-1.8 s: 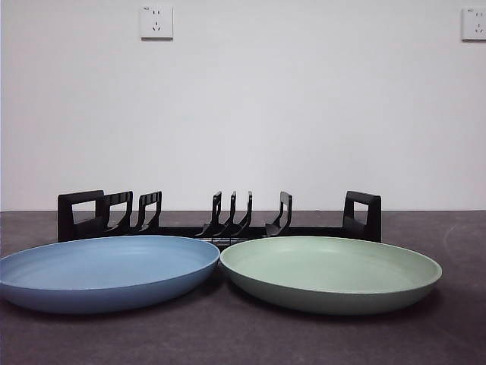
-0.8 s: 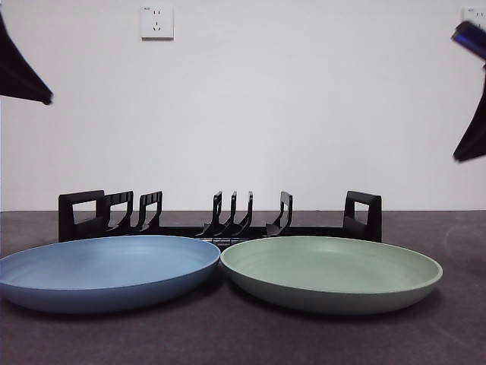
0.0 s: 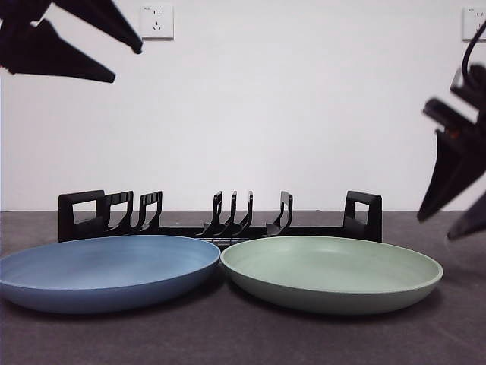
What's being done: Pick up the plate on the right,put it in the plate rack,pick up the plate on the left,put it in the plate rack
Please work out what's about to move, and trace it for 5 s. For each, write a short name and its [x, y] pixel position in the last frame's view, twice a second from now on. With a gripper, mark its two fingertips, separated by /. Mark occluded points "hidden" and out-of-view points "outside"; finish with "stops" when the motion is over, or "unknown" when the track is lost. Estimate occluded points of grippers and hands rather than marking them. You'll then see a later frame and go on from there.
green plate: [331, 275] [331, 274] [336, 246] [316, 174] [301, 138] [295, 145] [272, 139] [225, 95] [162, 88] [145, 126] [133, 169]
left gripper: [139, 51]/[114, 78] [161, 56]/[133, 78] [179, 56]/[154, 76] [214, 63]/[198, 75] [237, 99]/[231, 130] [245, 142]/[242, 176] [259, 145]/[256, 161] [240, 76]/[235, 81] [172, 46]/[165, 45] [153, 81]/[145, 80] [147, 124]/[139, 122]
right gripper: [421, 219]/[450, 236] [406, 266]/[440, 272] [414, 243]/[428, 248] [395, 172]/[408, 176] [381, 133]/[395, 139] [374, 130]/[390, 137] [355, 86]/[382, 103] [366, 28]/[401, 49] [377, 11]/[412, 30] stops

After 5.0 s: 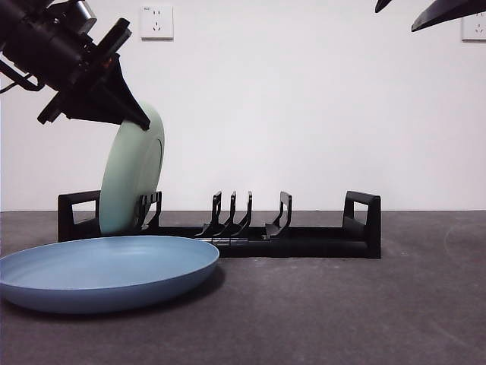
blue plate: [106, 274] [106, 274] [106, 274] [106, 273] [100, 273] [173, 140] [210, 116] [220, 119] [232, 125] [275, 83] [282, 79]
left gripper: [147, 127]/[140, 125] [135, 64]/[114, 71] [127, 24]/[98, 37] outside outside outside [207, 100]/[199, 108] [219, 116]/[213, 129] [239, 126]/[235, 140] [297, 42]/[290, 45] [301, 28]/[293, 27]
right gripper: [377, 11]/[412, 30] [329, 44]/[361, 67] [268, 119]/[301, 145] [212, 234]/[243, 252] [210, 278]/[221, 280] [267, 151]/[276, 152] [297, 121]/[306, 126] [307, 112]/[317, 118] [315, 78]/[336, 94] outside outside

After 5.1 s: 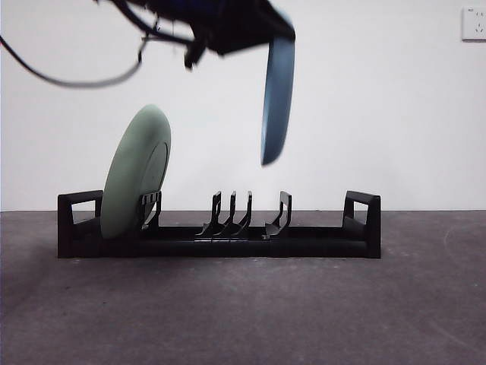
blue plate: [279, 87] [272, 153] [282, 175] stops
left gripper: [294, 38]/[286, 37] [290, 108]/[282, 108] [292, 120]/[275, 129] [289, 67]/[259, 89] outside outside outside outside outside outside outside

